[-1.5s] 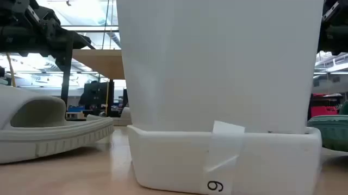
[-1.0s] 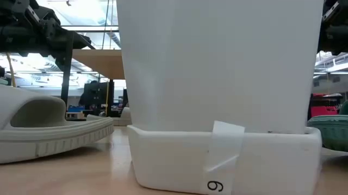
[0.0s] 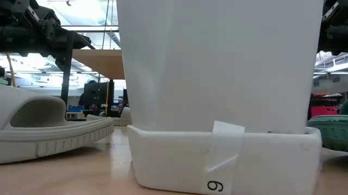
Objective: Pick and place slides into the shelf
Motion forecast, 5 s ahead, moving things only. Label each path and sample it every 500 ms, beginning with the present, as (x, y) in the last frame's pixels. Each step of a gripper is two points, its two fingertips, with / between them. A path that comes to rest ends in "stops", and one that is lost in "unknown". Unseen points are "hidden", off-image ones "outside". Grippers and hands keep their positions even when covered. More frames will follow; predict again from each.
left gripper: (89, 38)/(90, 42) (89, 38)/(90, 42) (89, 38)/(90, 42) (89, 38)/(90, 42) (89, 38)/(90, 42) (89, 38)/(90, 42) (89, 38)/(90, 42) (89, 34)/(90, 38) (88, 22)/(89, 26) (85, 10)/(86, 14) (84, 7)/(85, 11)
right gripper: (277, 39)/(277, 43) (277, 39)/(277, 43) (277, 39)/(277, 43) (277, 39)/(277, 43) (277, 39)/(277, 43) (277, 39)/(277, 43) (277, 39)/(277, 43) (276, 39)/(276, 42) (272, 38)/(272, 41) (266, 37)/(266, 41) (262, 37)/(262, 41)

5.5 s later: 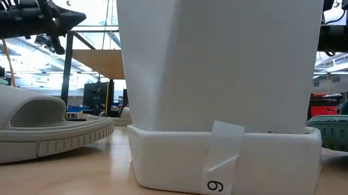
left gripper: (85, 15)/(86, 18) (90, 33)/(90, 36) (88, 32)/(87, 35) (109, 26)/(108, 30) (129, 22)/(128, 27) (137, 33)/(136, 37) (142, 47)/(139, 50) (146, 57)/(141, 60) (145, 67)/(137, 69) (143, 77)/(133, 79) (141, 87)/(128, 89)
right gripper: (260, 37)/(260, 41) (260, 37)/(260, 41) (260, 37)/(260, 41) (256, 16)/(256, 21) outside outside outside outside outside outside outside

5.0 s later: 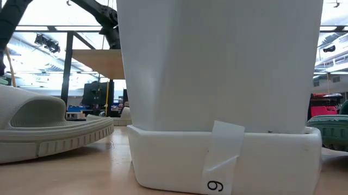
beige slide sandal: (124, 118) (124, 118) (124, 118) (124, 118) (124, 117) (125, 117) (127, 116) (129, 111) (129, 91) hidden hidden
left gripper: (141, 87)/(128, 89) (142, 95)/(127, 96) (142, 102)/(126, 104) (142, 109)/(127, 110) (139, 112)/(128, 113) (136, 112)/(129, 113) (136, 111)/(130, 112) (136, 105)/(131, 106) (137, 79)/(133, 80) (144, 49)/(139, 50) (147, 22)/(143, 23)

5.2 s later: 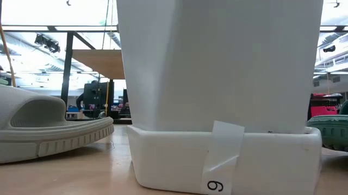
beige slide sandal: hidden (126, 3) hidden hidden hidden (136, 14) (135, 21) (134, 27) (131, 32) (128, 34) (128, 31)
left gripper: (149, 11)/(145, 12) outside outside outside outside (144, 9)/(140, 12) (142, 15)/(139, 18) (141, 21)/(137, 24) (138, 26)/(134, 29) (135, 27)/(132, 30) (135, 25)/(131, 27)
right gripper: outside outside outside outside outside outside outside outside (175, 23)/(175, 42) (165, 24)/(165, 43) (159, 24)/(159, 42)

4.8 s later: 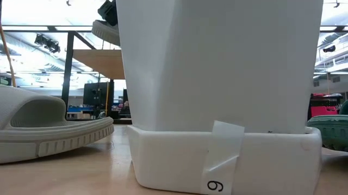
beige slide sandal: (128, 33) (128, 29) (129, 26) (129, 26) (124, 19) (120, 12) (127, 31) (128, 27) (121, 8) (117, 42) (116, 41)
left gripper: (135, 26)/(131, 29) (135, 23)/(131, 25) (136, 19)/(132, 22) (138, 17)/(130, 23) (132, 9)/(119, 14) (125, 2)/(107, 6) outside outside outside outside outside
right gripper: (160, 24)/(160, 43) (156, 24)/(156, 40) (154, 26)/(154, 34) (154, 27)/(154, 34) (150, 20)/(150, 27) (146, 14)/(146, 21) (148, 30)/(148, 37) (145, 26)/(145, 33) (136, 9)/(136, 15) (130, 41)/(130, 47) (129, 40)/(129, 46)

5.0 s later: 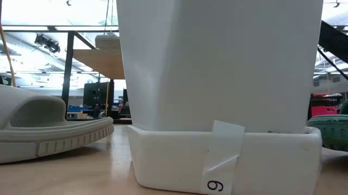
right gripper: (129, 40)/(129, 46) (128, 43)/(128, 49) (126, 42)/(126, 48) (125, 42)/(125, 48) (126, 41)/(126, 48) (126, 40)/(126, 49) (126, 38)/(126, 49) (128, 37)/(128, 49) (129, 36)/(129, 49) (133, 34)/(133, 48) (136, 33)/(136, 47)

